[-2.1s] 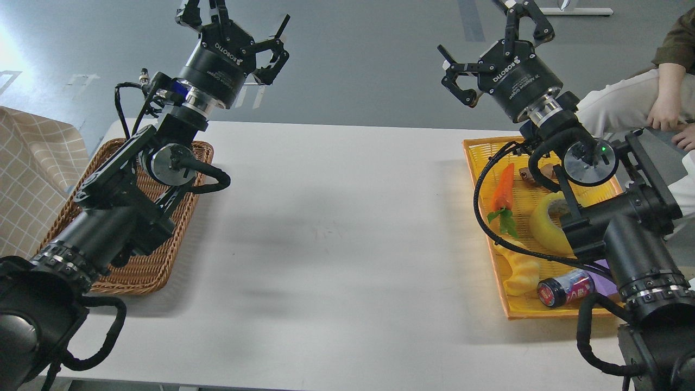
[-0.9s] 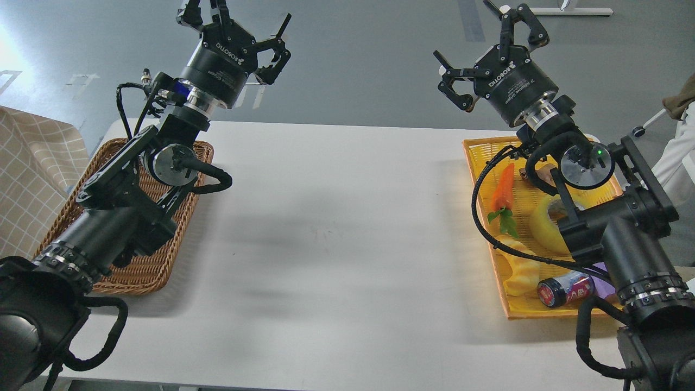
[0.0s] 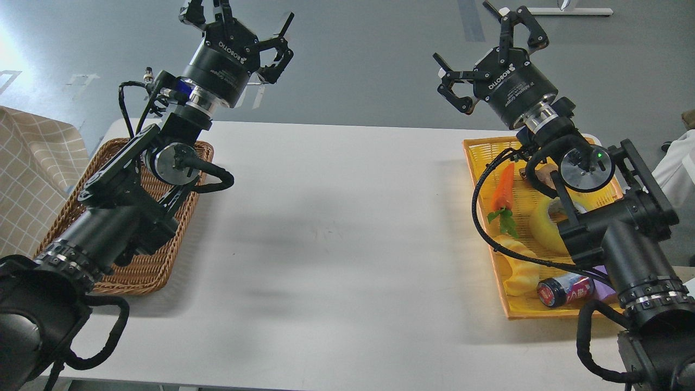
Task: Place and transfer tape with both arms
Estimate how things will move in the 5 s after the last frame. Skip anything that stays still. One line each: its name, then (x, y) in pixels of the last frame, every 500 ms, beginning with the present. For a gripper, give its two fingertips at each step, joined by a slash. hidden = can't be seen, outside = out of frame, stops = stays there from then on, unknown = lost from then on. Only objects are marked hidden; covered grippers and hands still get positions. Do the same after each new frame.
robot's right gripper: (486, 4)/(439, 50) (488, 4)/(441, 51) (470, 26)/(439, 78) (445, 96)/(460, 137) (505, 103)/(539, 127) (559, 109)/(595, 133) (563, 114)/(597, 138) (577, 142)/(615, 162) (576, 169)/(621, 176) (576, 200)/(621, 204) (567, 209)/(607, 212)

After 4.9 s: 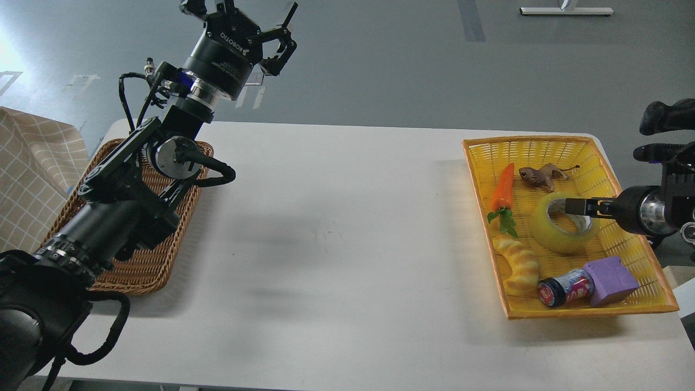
yellow tape roll: (564, 223) (564, 223) (564, 223) (564, 223) (564, 223) (559, 221) (553, 203) (549, 153) (481, 120) (396, 150) (366, 184)
robot's right gripper: (566, 206)/(606, 210) (574, 213)/(610, 217) (568, 216)/(598, 219) (570, 217)/(593, 220) (575, 219)/(590, 221) (580, 220)/(584, 221) (569, 202)/(572, 203) (572, 145)/(575, 145) (501, 115)/(504, 115) (413, 146)/(416, 145) (368, 181)/(371, 181)

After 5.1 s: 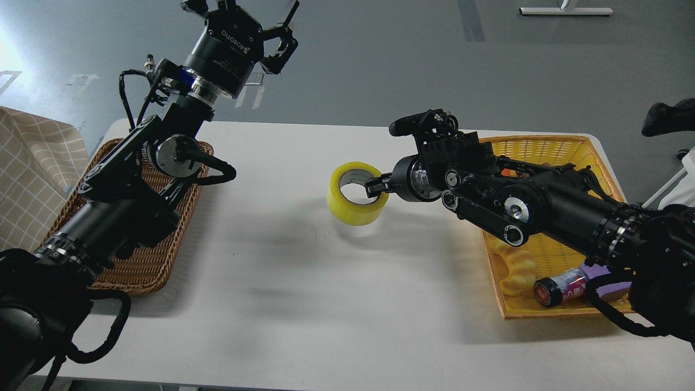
yellow tape roll: (357, 193) (367, 200) (367, 207) (368, 214) (364, 222) (347, 229) stops
robot's right gripper: (374, 185)/(376, 185) (383, 192)/(386, 191) (381, 203)/(384, 202) (380, 211)/(391, 208) (369, 212)/(401, 203) (337, 210)/(371, 196) (366, 163)/(406, 155) (418, 101)/(458, 103) outside/(550, 35) outside outside

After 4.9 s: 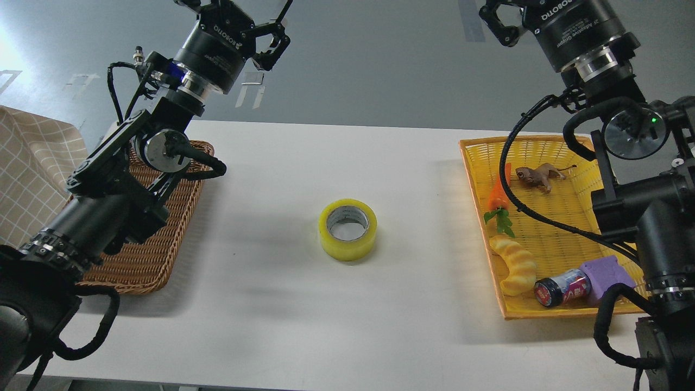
robot's left gripper: outside outside outside outside outside/(314, 22) (345, 27)/(324, 45) (352, 128)/(321, 113) (343, 168)/(312, 149) (359, 201)/(329, 178) (373, 211)/(343, 187) (364, 206)/(333, 184)
robot's right gripper: outside outside outside outside/(481, 10) outside/(477, 21) outside/(473, 27) stops

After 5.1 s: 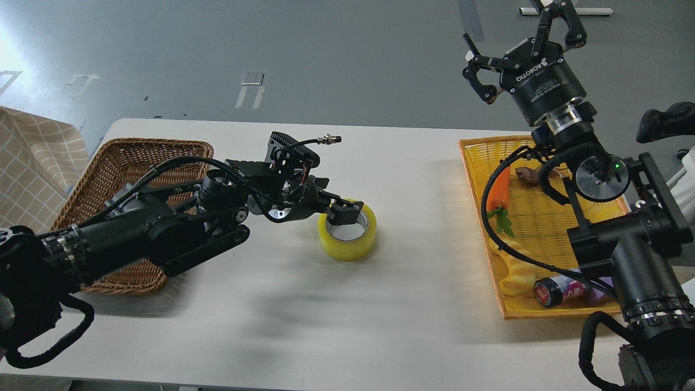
yellow tape roll: (347, 229) (347, 229) (347, 230) (343, 231) (337, 197) (276, 182) (205, 176) (135, 171) (129, 196) (129, 213) (134, 213)
robot's left gripper: (361, 206)/(329, 185) (351, 215)/(319, 195) (349, 221)/(322, 204) (331, 216)/(331, 216) (327, 185)/(327, 185) (262, 145)/(262, 145) (179, 133)/(179, 133) (116, 157)/(116, 157) (107, 190)/(107, 190) (111, 202)/(111, 202) (132, 202)/(102, 197)
robot's right gripper: outside/(471, 31) outside/(471, 32) outside/(471, 35) outside/(471, 38) outside/(471, 39) outside/(472, 37) (519, 2)/(463, 43) (518, 10)/(463, 50) (511, 16)/(458, 57) stops

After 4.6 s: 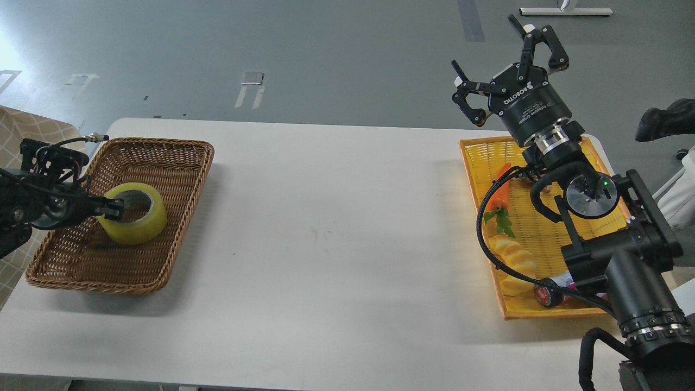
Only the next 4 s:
robot's left gripper: (114, 203)/(114, 203) (132, 202)/(102, 197) (123, 164)/(90, 162) (182, 21)/(160, 38) outside outside outside/(291, 3) outside/(304, 13) unknown
robot's right gripper: (511, 17)/(458, 57) (511, 19)/(458, 59) (511, 19)/(458, 59) (511, 14)/(458, 55) (512, 4)/(457, 46) outside/(461, 24) outside/(439, 36) outside/(436, 40) unknown

